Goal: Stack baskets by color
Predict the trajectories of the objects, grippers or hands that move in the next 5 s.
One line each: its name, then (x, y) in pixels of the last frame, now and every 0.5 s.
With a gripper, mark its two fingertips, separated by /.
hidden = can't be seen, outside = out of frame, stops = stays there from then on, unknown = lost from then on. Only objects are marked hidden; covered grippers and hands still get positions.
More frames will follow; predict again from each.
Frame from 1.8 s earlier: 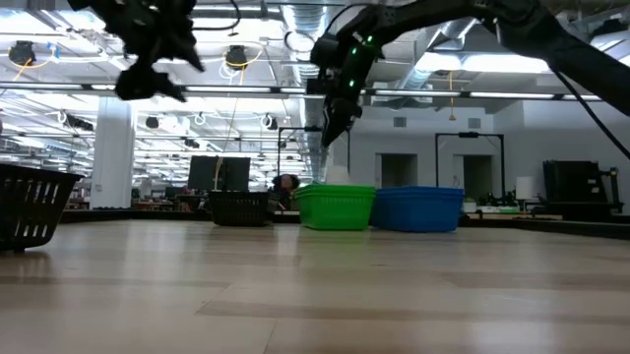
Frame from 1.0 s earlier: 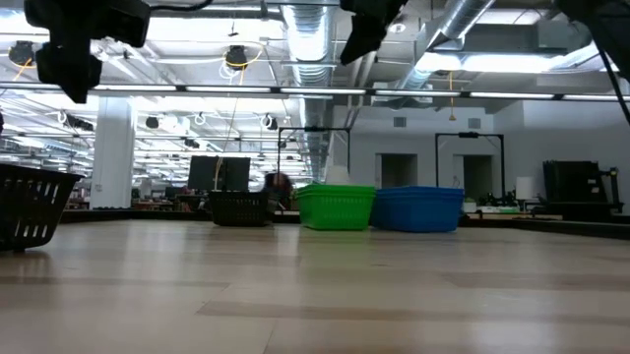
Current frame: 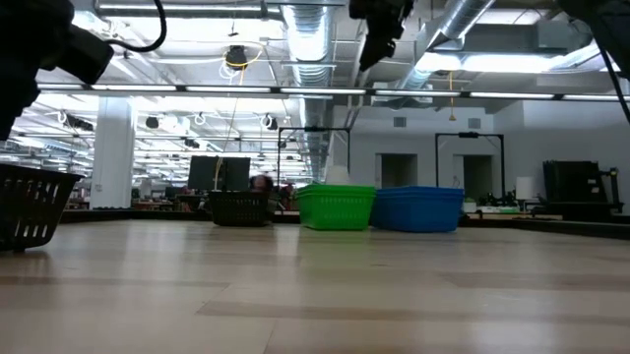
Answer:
black plastic basket: (12, 207) (12, 207) (12, 207) (22, 201) (31, 195) (41, 189) (178, 182) (234, 191) (234, 207) stops
robot's left gripper: outside/(12, 116) outside/(1, 124) (9, 155)/(2, 135) (1, 186)/outside (5, 200)/outside (46, 217)/(45, 217) (178, 178)/(178, 178) (192, 169)/(193, 168) (204, 165)/(224, 156) (204, 131)/(226, 112) (179, 73)/(196, 48)
robot's right gripper: (359, 63)/(360, 71) (359, 64)/(360, 71) (359, 64)/(360, 71) (359, 64)/(360, 71) (359, 64)/(360, 71) (363, 63)/(364, 71) (355, 50)/(358, 61) (365, 42)/(370, 54) (369, 44)/(380, 57) (352, 76)/(365, 87) (286, 99)/(301, 112)

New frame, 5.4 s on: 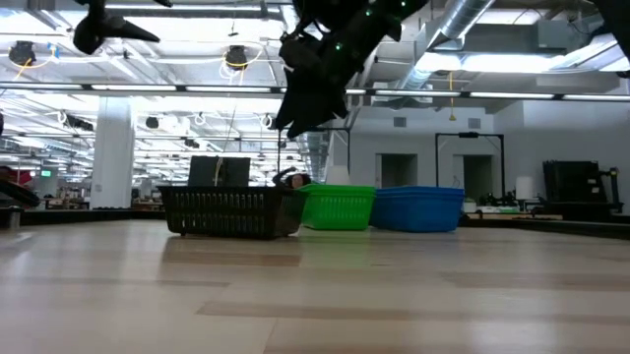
black plastic basket: (233, 211) (233, 211) (233, 211) (228, 190) (223, 169) (219, 148) (232, 144) (246, 140) (254, 144) (255, 159) (249, 154)
robot's left gripper: (162, 42)/(174, 13) (148, 33)/(159, 2) (147, 36)/(158, 6) (147, 36)/(158, 6) stops
robot's right gripper: (276, 125)/(289, 135) (265, 159)/(278, 165) (260, 170)/(273, 176) (265, 206)/(277, 209) (275, 210)/(275, 210) (263, 160)/(263, 160) (267, 116)/(267, 116) (283, 130)/(283, 130) (272, 163)/(273, 164) (278, 166)/(280, 167) (271, 158)/(274, 160)

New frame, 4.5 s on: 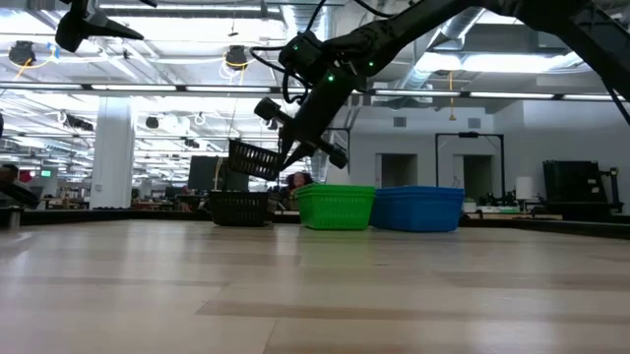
black plastic basket: (255, 159) (249, 154) (245, 160) (246, 177) (251, 185) (249, 197) (248, 205) stops
robot's left gripper: (145, 38)/(158, 10) (145, 39)/(158, 11) (145, 39)/(158, 11) (145, 39)/(158, 11) (145, 39)/(158, 10) (145, 38)/(158, 10) (140, 42)/(156, 15) (145, 25)/outside (144, 68)/(153, 44) (159, 125)/(168, 103) (164, 120)/(172, 98)
robot's right gripper: (278, 166)/(280, 167) (271, 158)/(274, 160) (269, 156)/(272, 158) (269, 176)/(271, 177) (270, 177)/(276, 180) (266, 170)/(279, 179) (290, 30)/(301, 41) outside outside/(461, 16) (491, 40)/(483, 60) (490, 52)/(482, 70)

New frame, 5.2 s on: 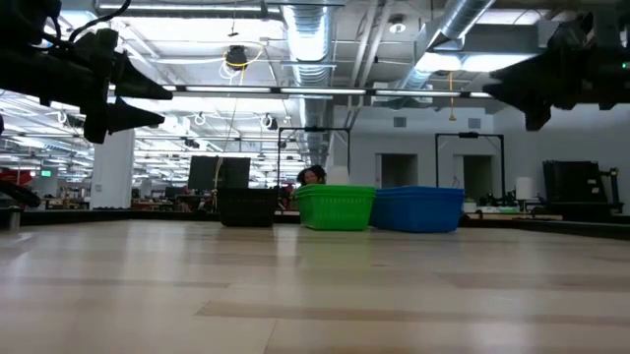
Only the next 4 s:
robot's right gripper: (488, 70)/(481, 86) (487, 98)/(482, 112) stops

